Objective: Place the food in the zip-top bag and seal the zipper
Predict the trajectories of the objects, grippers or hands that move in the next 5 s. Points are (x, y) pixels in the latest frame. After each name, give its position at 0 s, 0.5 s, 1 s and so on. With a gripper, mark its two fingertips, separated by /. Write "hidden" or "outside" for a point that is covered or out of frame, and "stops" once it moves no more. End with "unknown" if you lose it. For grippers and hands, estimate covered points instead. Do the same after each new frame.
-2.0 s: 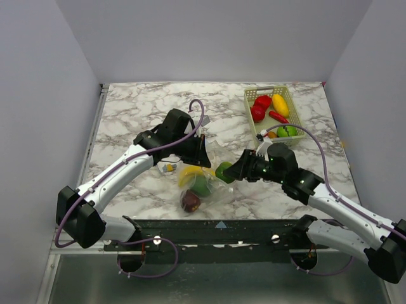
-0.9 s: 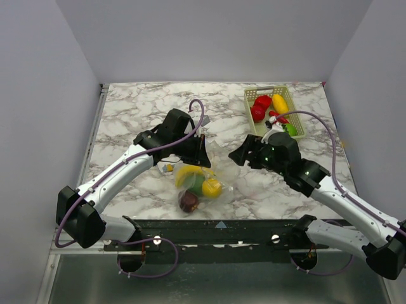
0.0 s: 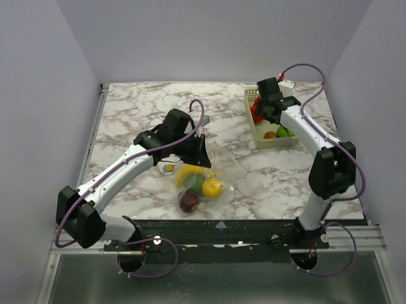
small striped toy watermelon: (287, 132) (286, 132) (284, 131) (282, 130) (270, 125) (248, 140) (231, 156) (218, 168) (210, 172) (199, 179) (199, 179)
robot's right gripper: (264, 114)/(282, 121) (272, 127)/(290, 130) (277, 128)/(294, 131) (276, 128)/(291, 130) (264, 122)/(278, 127) (245, 139)/(252, 144) (235, 154)/(240, 156) (214, 168)/(222, 170) (210, 167)/(221, 170) (221, 159)/(234, 162) (244, 128)/(263, 134)

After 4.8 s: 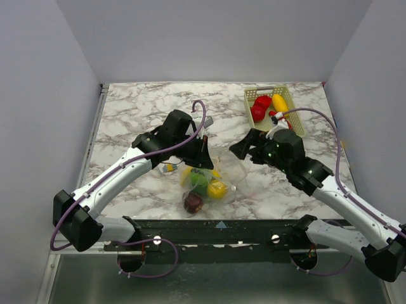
brown kiwi: hidden (270, 136) (270, 136) (269, 135) (268, 134) (264, 130) (250, 139) (242, 147) (229, 161) (217, 175) (218, 183)
robot's right gripper: (232, 146)/(248, 150) (256, 116)/(277, 121) (263, 124)/(281, 127) (262, 135)/(277, 136) (264, 134)/(274, 135) (263, 121)/(272, 123) (247, 135)/(253, 139) (245, 139)/(249, 142) (216, 169)/(221, 170) (213, 175)/(218, 175) (214, 173)/(225, 174)

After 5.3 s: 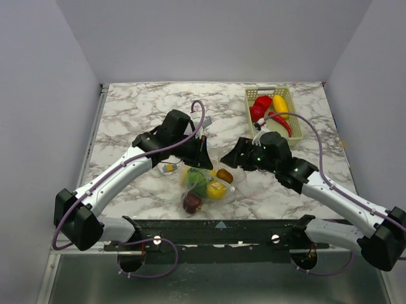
round red tomato: (257, 113) (257, 113) (257, 113) (258, 116) (260, 118) (260, 123) (248, 141) (236, 159) (225, 172) (221, 177) (213, 189)
robot's right gripper: (222, 158)/(234, 160) (258, 119)/(272, 124) (253, 111)/(266, 120) (253, 105)/(266, 115) (255, 110)/(262, 117) (262, 115)/(271, 122) (263, 134)/(271, 140) (248, 148)/(253, 151) (221, 169)/(228, 169) (221, 169)/(232, 169) (212, 181)/(227, 180)

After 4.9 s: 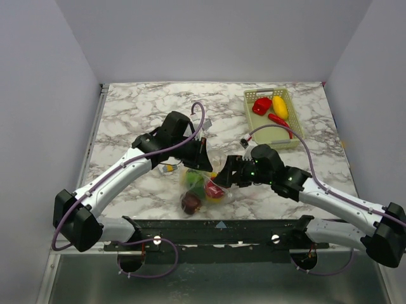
red chili pepper: (282, 123) (282, 123) (282, 123) hidden (282, 123) (281, 124) (275, 124) (268, 125) (272, 117) (268, 117) (244, 143)
robot's right gripper: (214, 180)/(227, 179) (220, 168)/(238, 169) (245, 131)/(266, 138) (264, 114)/(283, 118) (269, 118)/(289, 118) (267, 123)/(285, 122) (266, 124)/(276, 123) (266, 121)/(270, 122) (275, 107)/(278, 108) (274, 107)/(277, 107) (232, 142)/(234, 141)

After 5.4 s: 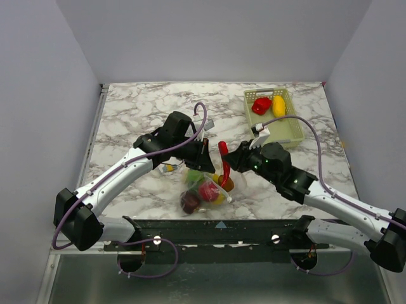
clear zip-top bag: (211, 182) (211, 182) (211, 182) (210, 182) (210, 181) (211, 171) (211, 174) (209, 181) (208, 184) stops
small striped toy watermelon: (195, 177) (195, 177) (195, 177) (195, 177) (194, 176) (201, 163) (206, 169) hidden hidden hidden hidden
brown kiwi: (226, 183) (226, 183) (226, 183) (226, 183) (227, 182) (222, 168) (219, 174) hidden hidden hidden hidden
round red tomato: (209, 191) (209, 191) (209, 191) (208, 190) (207, 189) (205, 179) (201, 180) (202, 183) stops
red chili pepper: (225, 163) (226, 174) (222, 180) (220, 181) (220, 179) (217, 169) (214, 173) hidden hidden hidden hidden
yellow lemon: (216, 196) (216, 196) (216, 196) (215, 196) (214, 195) (220, 182) (215, 188) stops
dark purple plum: (190, 202) (190, 202) (190, 202) (190, 202) (190, 201) (196, 189) (198, 193) (199, 198) stops
robot's left gripper: (215, 170)/(215, 170) (215, 170)/(215, 170) (215, 170)/(215, 170) (215, 168)/(215, 169) (212, 168)/(212, 168) (214, 157)/(214, 157) (217, 159)/(222, 160) (211, 167)/(224, 175) (207, 170)/(224, 181) (207, 165)/(225, 177) (210, 174)/(223, 184)
robot's right gripper: (224, 155)/(227, 154) (227, 163)/(230, 163) (219, 169)/(227, 167) (227, 166)/(241, 165) (238, 179)/(249, 180) (228, 167)/(228, 167) (221, 164)/(221, 164) (218, 162)/(218, 163) (215, 162)/(215, 162) stops

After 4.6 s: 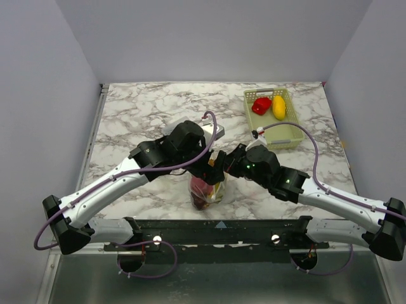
clear zip-top bag: (208, 184) (207, 184) (209, 185) (212, 188) (212, 188) (212, 188) (213, 188) (213, 189) (209, 188) (214, 184) (226, 182)
green pepper: hidden hidden hidden (217, 200) (216, 201) (216, 201) (219, 202) (219, 202) (214, 199) (217, 196) (225, 192)
brown kiwi: hidden hidden hidden (220, 181) (220, 184) (220, 184) (222, 184) (222, 185) (217, 180) (222, 171) (226, 168)
red chili pepper: hidden hidden (210, 186) (210, 186) (210, 187) (210, 187) (211, 187) (212, 191) (203, 191) (209, 186) (215, 176)
yellow banana: hidden hidden (222, 179) (227, 185) (227, 189) (227, 189) (230, 190) (229, 190) (223, 186) (229, 176) (242, 172)
yellow lemon: (216, 189) (216, 191) (213, 192) (209, 199) (207, 202) (208, 202) (210, 205) (210, 204) (205, 200) (214, 193) (237, 176)
dark purple plum: (200, 200) (200, 200) (199, 199) hidden hidden hidden hidden hidden (192, 205) (199, 203) (221, 204)
robot's left gripper: (207, 166)/(224, 178) (212, 177)/(220, 182) (211, 178)/(211, 178) (208, 190)/(208, 190) (207, 192)/(207, 192) (206, 192)/(207, 193) (202, 185)/(209, 196) (208, 190)/(209, 190) (203, 184)/(203, 184) (207, 181)/(207, 181) (213, 177)/(213, 177)
robot's right gripper: (216, 161)/(216, 161) (212, 160)/(214, 161) (229, 135)/(241, 138) (228, 141)/(236, 138) (226, 157)/(226, 150) (219, 152)/(223, 149) (221, 146)/(223, 145) (239, 144)/(248, 146) (230, 161)/(240, 142) (224, 150)/(233, 130) (265, 104)/(290, 103)

